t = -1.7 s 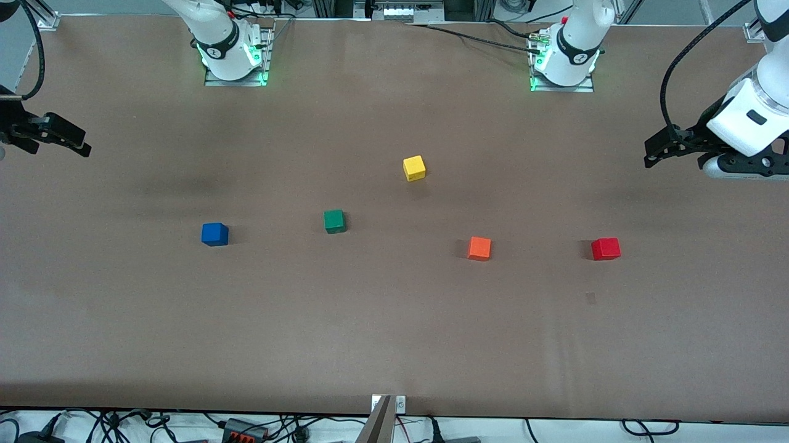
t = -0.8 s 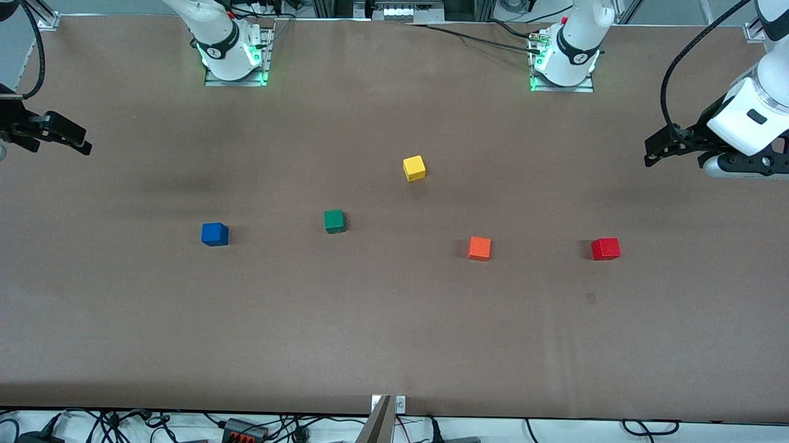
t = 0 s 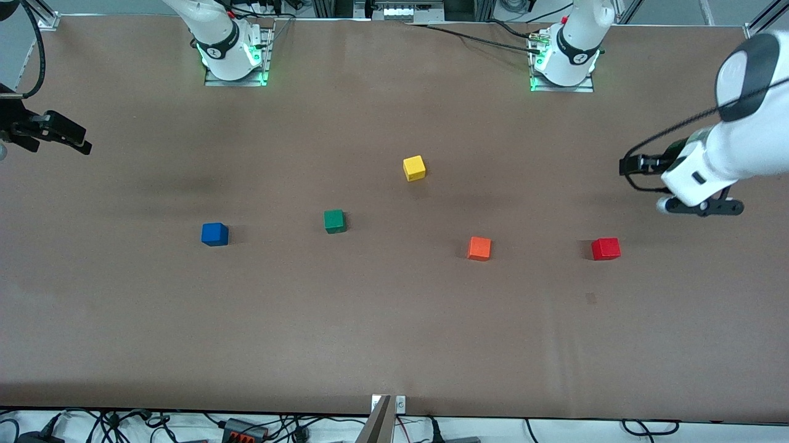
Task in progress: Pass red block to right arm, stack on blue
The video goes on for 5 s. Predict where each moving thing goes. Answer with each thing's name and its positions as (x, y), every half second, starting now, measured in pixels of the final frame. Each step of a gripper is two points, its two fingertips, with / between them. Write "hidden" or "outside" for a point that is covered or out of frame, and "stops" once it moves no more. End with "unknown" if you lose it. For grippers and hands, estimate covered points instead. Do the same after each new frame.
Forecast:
red block: (605, 249) (605, 249) (605, 249) (605, 249) (605, 249) (611, 251) (575, 243) (505, 234) (441, 228) (381, 215) (366, 207)
robot's left gripper: (621, 173)/(664, 174) (601, 224)/(637, 224) (598, 245)/(632, 247) (591, 248)/(623, 250) (594, 249)/(613, 250) (603, 246)/(623, 253) (567, 234)/(582, 250) (503, 221)/(505, 244) (436, 218)/(437, 245) (377, 204)/(381, 231) (362, 196)/(367, 223)
robot's right gripper: (39, 148)/(87, 151) (40, 148)/(88, 150) (39, 149)/(87, 151) (39, 147)/(87, 149) (45, 147)/(92, 149) (91, 155)/(132, 153) (155, 166)/(188, 160) (223, 167)/(248, 158) (262, 172)/(276, 167) (292, 176)/(293, 170) (304, 196)/(297, 194)

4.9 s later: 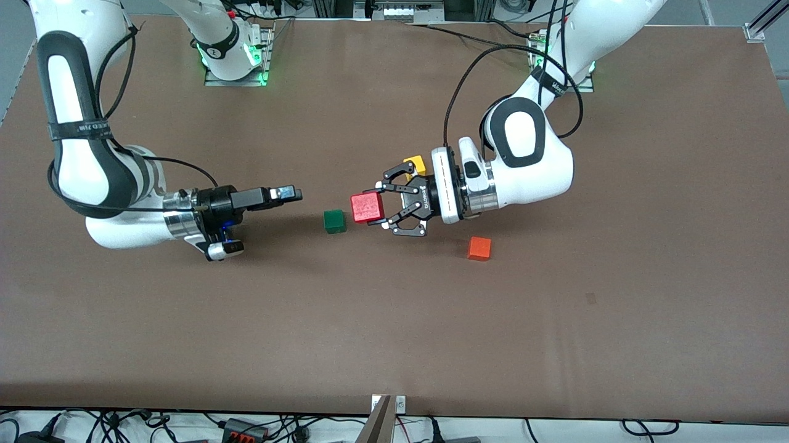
red block: (366, 207) (366, 206) (365, 206) (365, 206) (365, 206) (364, 206) (362, 208) (340, 213) (282, 219) (244, 221) (219, 220)
robot's left gripper: (363, 197)/(368, 223) (361, 196)/(366, 222) (361, 196)/(366, 222) (361, 196)/(366, 222) (361, 196)/(366, 222) (361, 196)/(366, 223) (362, 182)/(369, 227) (382, 186)/(386, 232) (427, 191)/(425, 236) (473, 203)/(473, 242) (508, 206)/(519, 239)
robot's right gripper: (302, 193)/(296, 190) (335, 201)/(326, 201) (357, 212)/(352, 213) (367, 209)/(363, 211) (376, 204)/(374, 205) (377, 204)/(375, 205) (374, 205)/(373, 205) (346, 212)/(353, 208) (278, 222)/(293, 215) (207, 213)/(228, 208) (184, 216)/(205, 213)

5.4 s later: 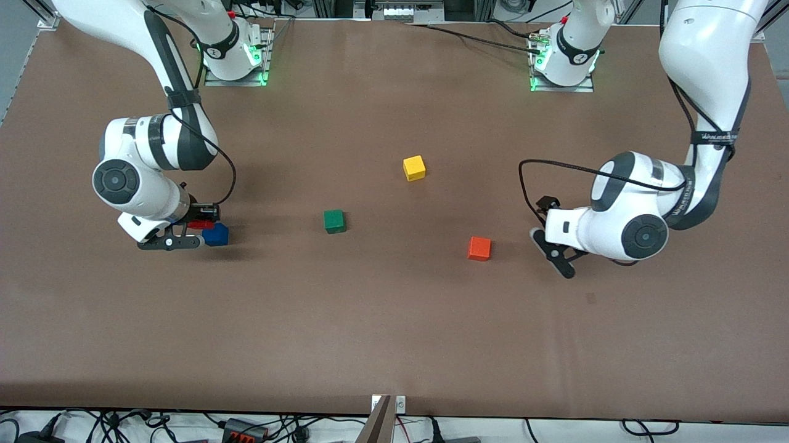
robot's left gripper: (539, 210)/(560, 237) (557, 208)/(594, 214) (598, 220)/(641, 219) (633, 207)/(682, 204) (658, 182)/(708, 184) (651, 170)/(701, 174) (653, 164)/(702, 168) stops
robot's right gripper: (190, 219)/(211, 218) (192, 226)/(213, 226) (194, 226)/(214, 227) (196, 229)/(216, 230) (196, 230)/(216, 231) (196, 230)/(216, 231) (197, 230)/(217, 231) (192, 230)/(221, 232) (173, 224)/(209, 227) (126, 218)/(169, 223) (89, 204)/(136, 210)

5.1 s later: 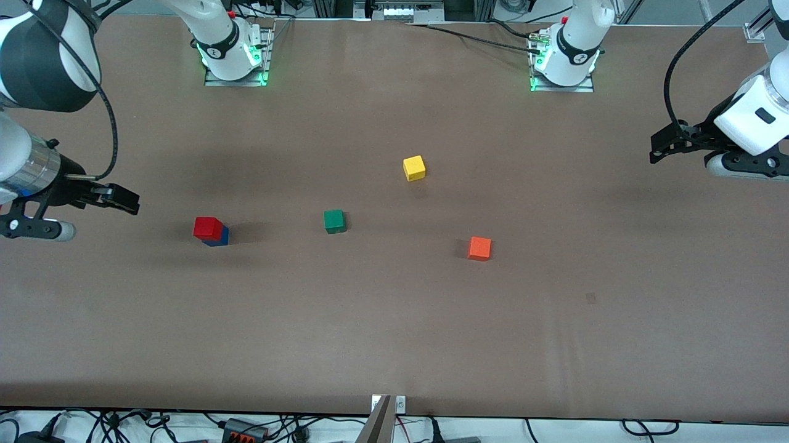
robot's right gripper: (85, 204)/(133, 210) (29, 195)/(78, 201) (24, 189)/(73, 192) (42, 170)/(89, 173) (37, 167)/(85, 170) (42, 168)/(90, 170) (49, 169)/(97, 170) (51, 166)/(98, 167) stops

